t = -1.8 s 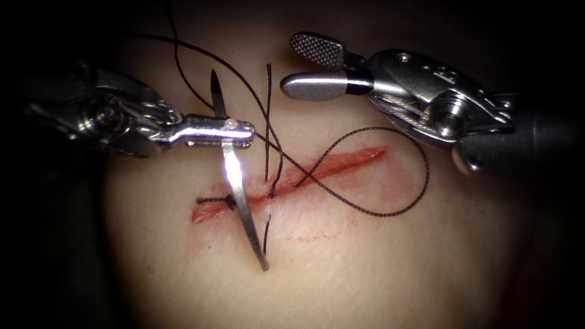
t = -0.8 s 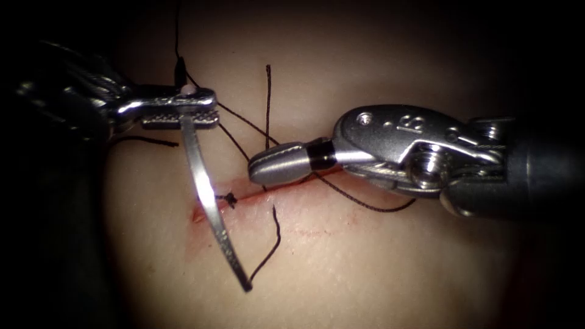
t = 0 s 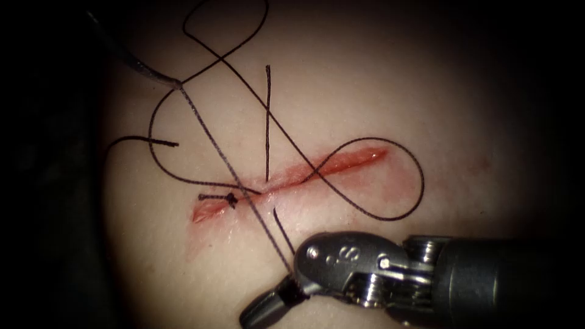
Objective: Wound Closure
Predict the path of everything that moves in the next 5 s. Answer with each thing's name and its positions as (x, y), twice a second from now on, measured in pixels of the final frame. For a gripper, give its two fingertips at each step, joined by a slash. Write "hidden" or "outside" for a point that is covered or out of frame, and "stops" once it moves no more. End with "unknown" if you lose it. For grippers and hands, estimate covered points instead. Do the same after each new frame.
curved metal suture needle: (131, 57) hidden hidden (119, 27) (99, 80) (105, 85) (107, 87) stops
black suture thread: (266, 131) (282, 167) (309, 141) (314, 136) (328, 146) (323, 130) (331, 137) (334, 140) (334, 141) (334, 141) (335, 130)
left gripper: outside outside outside outside (75, 26)/(78, 38) (88, 21)/(88, 39) (93, 19)/(92, 40) (95, 18)/(93, 40) stops
right gripper: (245, 327)/(241, 319) (334, 328)/(329, 328) (482, 313)/(478, 305) (419, 206)/(415, 196) (329, 253)/(316, 207) (304, 232)/(290, 175) (344, 241)/(338, 222) (313, 224)/(310, 212) (286, 222)/(282, 183) (274, 204)/(272, 195) (367, 161)/(365, 151)

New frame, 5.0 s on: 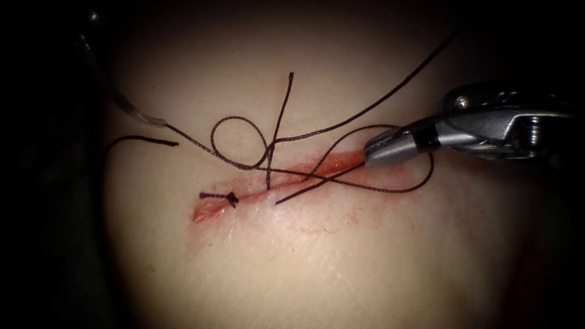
curved metal suture needle: (110, 89) (96, 82) (96, 82) (84, 78) (72, 75) (59, 73) (48, 177) (73, 174) (76, 175) stops
black suture thread: (335, 130) (337, 123) (333, 121) (341, 143) (337, 167) (333, 192) (320, 204) (328, 204) (336, 196) (347, 182) (349, 176)
left gripper: (99, 18)/(96, 40) (73, 24)/(73, 38) outside outside outside outside (39, 104)/(34, 115) (93, 135)/(87, 146) (97, 141)/(91, 153) (100, 144)/(93, 155) (101, 145)/(93, 156)
right gripper: (367, 161)/(365, 151) outside outside outside outside (356, 220)/(343, 168) (392, 209)/(378, 144) (372, 219)/(366, 191) (415, 179)/(412, 169) (510, 123)/(507, 116) (548, 109)/(546, 102)

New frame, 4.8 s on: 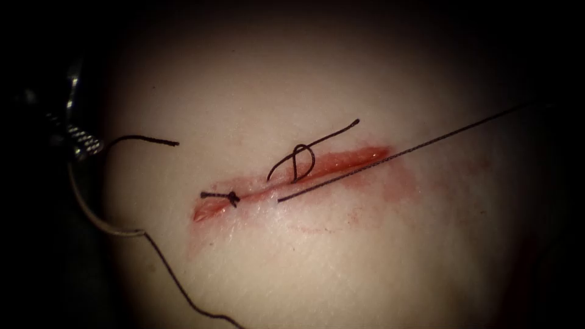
curved metal suture needle: (78, 176) (78, 177) (84, 178) (105, 182) (107, 183) stops
black suture thread: (348, 176) (351, 176) (354, 180) (355, 197) (355, 200) (355, 204) (356, 205) (356, 209) (356, 218) stops
left gripper: (101, 144)/(93, 155) (101, 145)/(94, 156) (106, 150)/(98, 162) (126, 167)/(116, 181) (128, 170)/(118, 184) (130, 171)/(119, 185) (131, 173)/(119, 188) stops
right gripper: (550, 107)/(548, 100) (546, 111)/(543, 105) (544, 119)/(541, 112) (513, 135)/(510, 128) (321, 145)/(317, 136) (261, 160)/(257, 150) (273, 163)/(269, 154) (273, 187)/(270, 182) (261, 193)/(257, 187) (260, 154)/(257, 147) (318, 159)/(314, 149)

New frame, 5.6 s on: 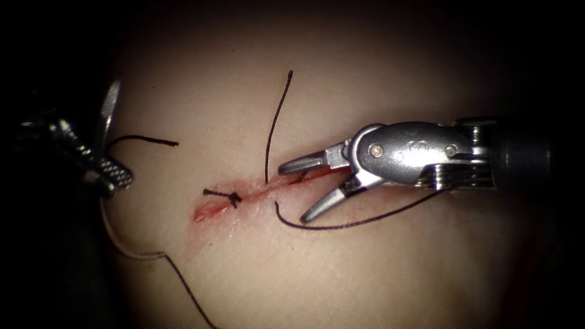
curved metal suture needle: (107, 188) (108, 189) (108, 190) (108, 191) (142, 216) (221, 263) (258, 283) stops
black suture thread: (355, 224) (355, 227) (356, 223) (356, 211) (356, 231) (324, 258) (302, 265) (307, 265) (335, 265) (352, 265) (356, 261)
left gripper: (131, 177)/(118, 192) (132, 179)/(119, 194) (131, 180)/(119, 194) (130, 181)/(119, 195) (163, 225)/(153, 240) (216, 266)/(193, 306) (240, 239)/(219, 324) (301, 226)/(313, 302) (438, 256)/(450, 294) (520, 274)/(530, 287) (511, 268)/(515, 275)
right gripper: (303, 219)/(280, 170) (287, 228)/(259, 175) (309, 236)/(296, 213) (346, 224)/(339, 213) (369, 213)/(347, 173) (379, 159)/(357, 97) (381, 115)/(370, 50) (378, 120)/(365, 54) (386, 119)/(372, 52) (390, 119)/(377, 51) (391, 117)/(377, 49)

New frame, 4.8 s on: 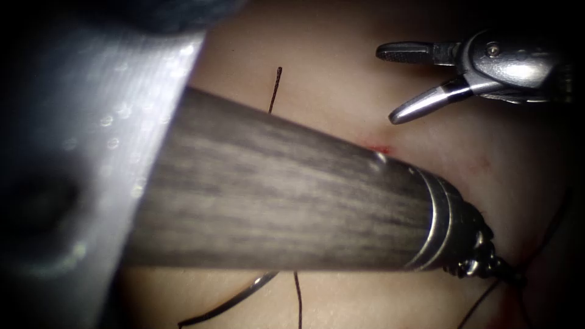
black suture thread: (352, 265) (372, 242) (368, 206) (257, 163) (218, 167) (199, 172) (202, 174) (204, 176) (203, 176) (214, 177) (236, 162)
left gripper: (519, 274)/(525, 283) (488, 223)/(489, 230) (456, 164)/(453, 171) outside outside outside outside (189, 0)/(193, 0) (190, 0)/(193, 0) (186, 0)/(190, 0) outside
right gripper: (390, 119)/(377, 51) (392, 111)/(380, 42) (394, 93)/(386, 34) (391, 75)/(390, 61) (347, 147)/(346, 135) (260, 167)/(259, 157) (231, 149)/(240, 134) (202, 130)/(222, 111) (182, 112)/(206, 97) (190, 92)/(200, 83) outside

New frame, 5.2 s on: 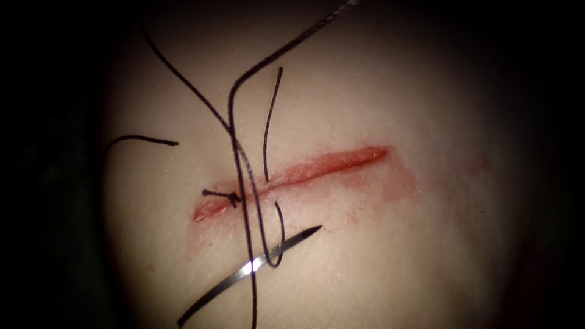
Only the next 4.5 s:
curved metal suture needle: (244, 271) (233, 267) (229, 265) (229, 265) (229, 266) (228, 265) (227, 263) (224, 255) (214, 249) (215, 247)
black suture thread: (247, 152) (262, 177) (278, 201) (277, 202) (266, 188) (257, 177) (255, 173) (251, 171) (259, 152) (258, 147)
left gripper: outside outside outside outside outside (241, 0)/(244, 0) (224, 0)/(229, 0) (213, 0)/(217, 6) (221, 63)/(226, 75) (197, 90)/(202, 102)
right gripper: outside outside outside outside outside (238, 137)/(240, 128) (182, 156)/(183, 147) (141, 146)/(142, 137) (186, 16)/(192, 9) (238, 33)/(241, 26)

